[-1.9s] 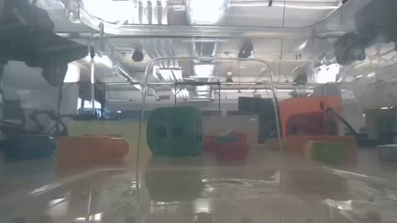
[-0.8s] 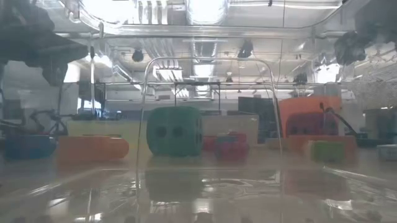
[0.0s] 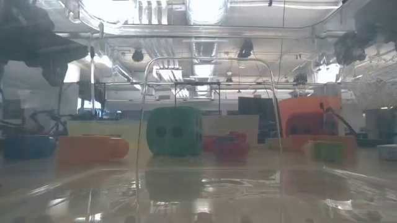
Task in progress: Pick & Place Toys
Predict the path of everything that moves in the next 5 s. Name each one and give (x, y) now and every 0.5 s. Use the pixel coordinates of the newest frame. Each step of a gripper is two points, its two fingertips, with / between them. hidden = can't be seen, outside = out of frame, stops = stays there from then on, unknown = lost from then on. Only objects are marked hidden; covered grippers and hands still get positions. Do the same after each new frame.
right gripper: outside outside (305, 16)/(315, 19) (304, 14)/(311, 18) (305, 18)/(319, 24) (306, 23)/(330, 31) (305, 39)/(332, 45) (307, 66)/(323, 73) (316, 99)/(325, 109) (323, 132)/(335, 138) (327, 141)/(341, 147)
left gripper: (87, 47)/(87, 55) (87, 47)/(87, 55) (93, 41)/(93, 47) (90, 12)/(92, 19) outside outside outside outside outside outside outside

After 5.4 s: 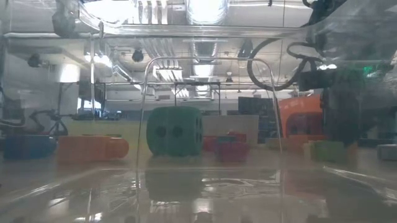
orange toy block: (324, 148) (334, 143) (318, 95) (269, 64) (235, 83) (230, 104) (235, 114) hidden hidden hidden hidden
right gripper: (330, 148)/(346, 155) (335, 144)/(347, 150) (315, 102)/(322, 106) (267, 71)/(275, 74) (239, 84)/(241, 86) (236, 103)/(232, 106) (240, 115)/(236, 117) (243, 121)/(240, 124) (245, 127)/(241, 129) (246, 132)/(243, 134) (247, 132)/(243, 134)

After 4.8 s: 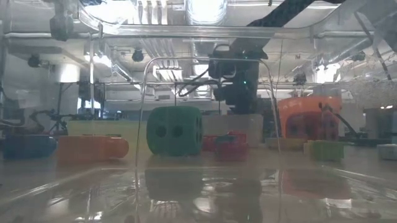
right gripper: (246, 132)/(243, 134) (247, 131)/(243, 134) (247, 123)/(244, 126) (265, 95)/(269, 98) (281, 83)/(288, 86) (294, 94)/(300, 97) (299, 116)/(307, 118) (303, 128)/(311, 130) (306, 135)/(314, 137) stops

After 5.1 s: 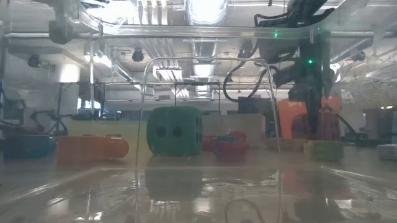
red foam die: (316, 131) (302, 110) (290, 89) (276, 49) (265, 17) hidden hidden (310, 2) (300, 4) (288, 7) (301, 42)
right gripper: (307, 132)/(313, 134) (299, 106)/(307, 107) (289, 84)/(301, 84) (270, 45)/(289, 44) (256, 14)/(279, 12) outside outside outside outside outside outside

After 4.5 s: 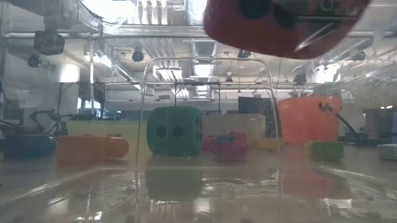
red foam die: (288, 7) (301, 42) (310, 73) (312, 96) (313, 103) (314, 103) (315, 103) (320, 96) (332, 104) (335, 107) (335, 107)
right gripper: outside outside (268, 52)/(319, 52) (270, 74)/(320, 74) (271, 81)/(322, 81) (268, 79)/(328, 79) (264, 76)/(337, 76) (264, 57)/(343, 57) outside outside outside

